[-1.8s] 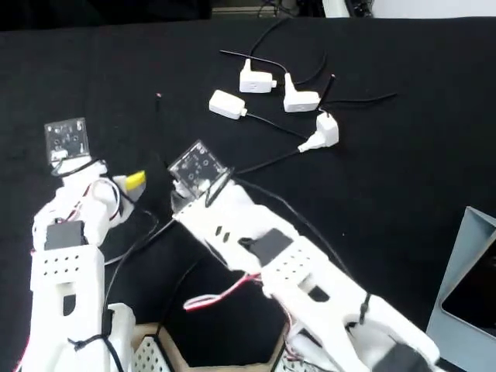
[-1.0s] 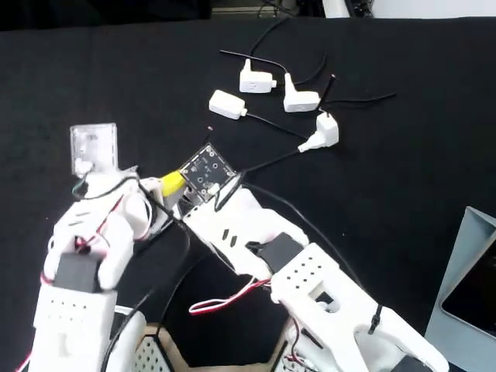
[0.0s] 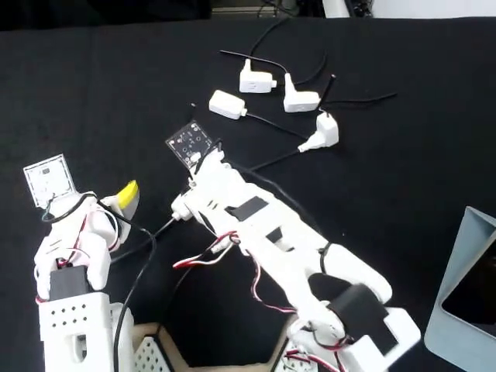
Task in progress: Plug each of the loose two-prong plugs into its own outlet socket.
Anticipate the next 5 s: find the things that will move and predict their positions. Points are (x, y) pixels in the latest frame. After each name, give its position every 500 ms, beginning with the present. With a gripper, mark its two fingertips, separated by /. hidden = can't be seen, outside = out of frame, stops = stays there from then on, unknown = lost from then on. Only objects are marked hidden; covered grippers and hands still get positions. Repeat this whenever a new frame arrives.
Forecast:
white socket with inserted plug: (190, 202) (190, 202) (190, 202) (190, 203) (191, 204) (191, 205) (191, 205) (191, 205) (191, 205) (198, 200) (230, 173)
white socket with inserted plug: (323, 133) (323, 133) (323, 133) (323, 133) (323, 133) (323, 133) (323, 133) (323, 133) (323, 133) (325, 133) (334, 133)
right gripper: (195, 202)/(205, 195) (195, 202)/(205, 195) (195, 203)/(205, 195) (195, 203)/(205, 195) (195, 204)/(205, 196) (195, 205)/(205, 197) (196, 204)/(206, 196) (195, 202)/(205, 195) (195, 206)/(205, 198) (202, 200)/(212, 192) (235, 172)/(247, 166)

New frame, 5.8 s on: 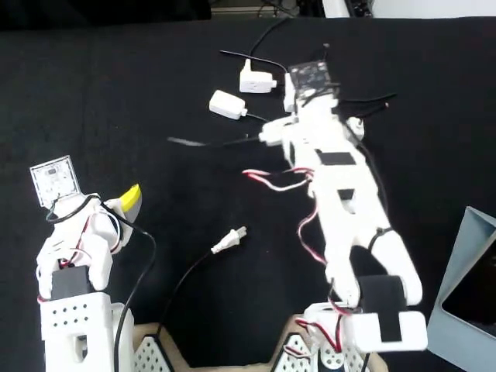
white outlet socket with black cord: (227, 105) (227, 105) (227, 105) (227, 105) (227, 105) (227, 105) (227, 105) (228, 104) (226, 101) (206, 110) (211, 160)
white socket with inserted plug: (281, 130) hidden hidden hidden (295, 143) (295, 143) (295, 143) (293, 145) (288, 152) (282, 162) (281, 161)
white socket with inserted plug: (350, 133) (348, 140) (346, 148) (346, 151) (346, 151) (346, 151) (346, 151) (346, 151) (346, 152) (344, 151) (337, 151)
right gripper: (289, 126)/(301, 124) (269, 123)/(285, 118) (248, 120)/(269, 111) (254, 119)/(276, 108) (277, 120)/(301, 107) (271, 126)/(292, 111) (266, 130)/(283, 116) (269, 129)/(276, 121) (266, 121)/(270, 116) (241, 118)/(245, 113) (223, 141)/(228, 136)

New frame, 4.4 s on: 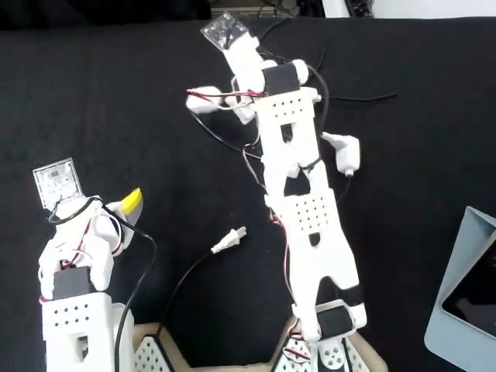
white outlet socket with black cord: (205, 100) (210, 150) (216, 195) (197, 194) (191, 176) (201, 165) stops
white socket with inserted plug: (345, 151) (338, 151) (333, 151) stops
left gripper: (139, 188)/(95, 198) (139, 188)/(95, 198) (138, 188)/(95, 198) (138, 188)/(95, 198) (138, 188)/(95, 198) (138, 188)/(95, 198) (132, 188)/(89, 198) (128, 188)/(85, 198) stops
right gripper: (244, 113)/(249, 109) (227, 136)/(232, 132) (214, 161)/(219, 156) (199, 170)/(204, 165) (221, 157)/(228, 148) (236, 173)/(247, 156) (222, 226)/(232, 204) (219, 254)/(224, 231) (220, 254)/(223, 237) (218, 249)/(221, 237) (215, 246)/(219, 234)

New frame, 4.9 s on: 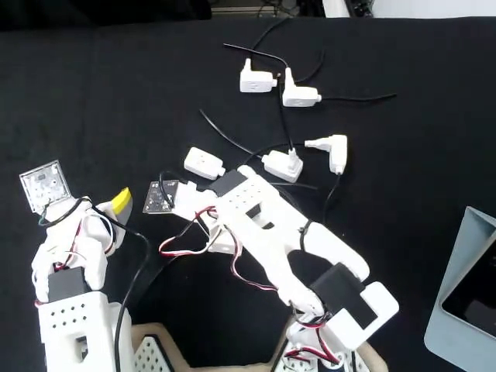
white two-prong plug with black cord: hidden hidden hidden hidden (215, 207) (215, 182) (232, 160) (238, 150) (209, 186) hidden hidden
left gripper: (128, 188)/(85, 198) (128, 188)/(85, 198) (128, 188)/(85, 198) (128, 188)/(85, 198) (114, 173)/(75, 187) (128, 160)/(91, 175) (143, 156)/(105, 168) (145, 151)/(107, 164) (181, 160)/(142, 164) (205, 178)/(164, 170) (191, 177)/(152, 170)
right gripper: (215, 246)/(219, 234) (215, 247)/(219, 235) (215, 247)/(219, 236) (214, 244)/(218, 233) (212, 213)/(219, 204) (211, 189)/(221, 181) (226, 168)/(238, 163) (232, 159)/(245, 155) (204, 195)/(216, 188) (201, 208)/(211, 201) (231, 187)/(241, 180)

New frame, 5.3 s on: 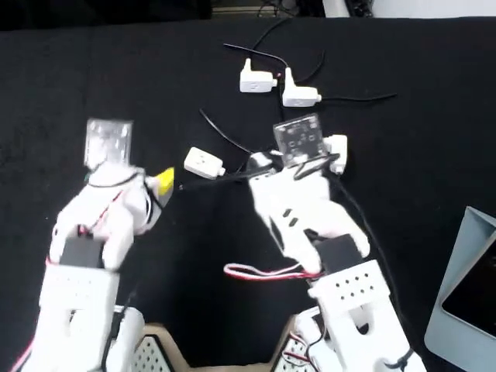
white outlet socket with black cord: (204, 164) (204, 164) (204, 164) (204, 164) (204, 163) (206, 162) (206, 161) (206, 160) (202, 168) (198, 186) (195, 205)
white two-prong plug with black cord: (265, 164) (284, 157) stops
left gripper: (174, 168)/(136, 166) (184, 176)/(151, 161) (187, 202)/(167, 172) (198, 192)/(180, 164) (209, 181)/(190, 155) (213, 174)/(191, 152) (210, 170)/(184, 151) (207, 165)/(178, 150) (205, 157)/(178, 145) (198, 167)/(172, 153) (192, 198)/(169, 175)
right gripper: (258, 164)/(270, 159) (274, 157)/(287, 153) stops

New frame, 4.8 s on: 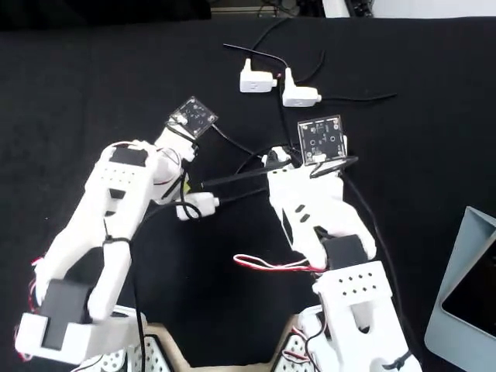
white outlet socket with black cord: (196, 206) (193, 202) (193, 200) (194, 199) (192, 219) (190, 230) (182, 219) (177, 212) (184, 215) (197, 219) (209, 225)
left gripper: (188, 188)/(164, 168) (198, 213)/(177, 186) (205, 211)/(187, 186) (203, 212)/(189, 188) (204, 225)/(190, 202) (206, 232)/(190, 208) (195, 219)/(177, 196) (188, 217)/(173, 194) (198, 222)/(182, 198) (203, 215)/(183, 192) (203, 213)/(179, 191)

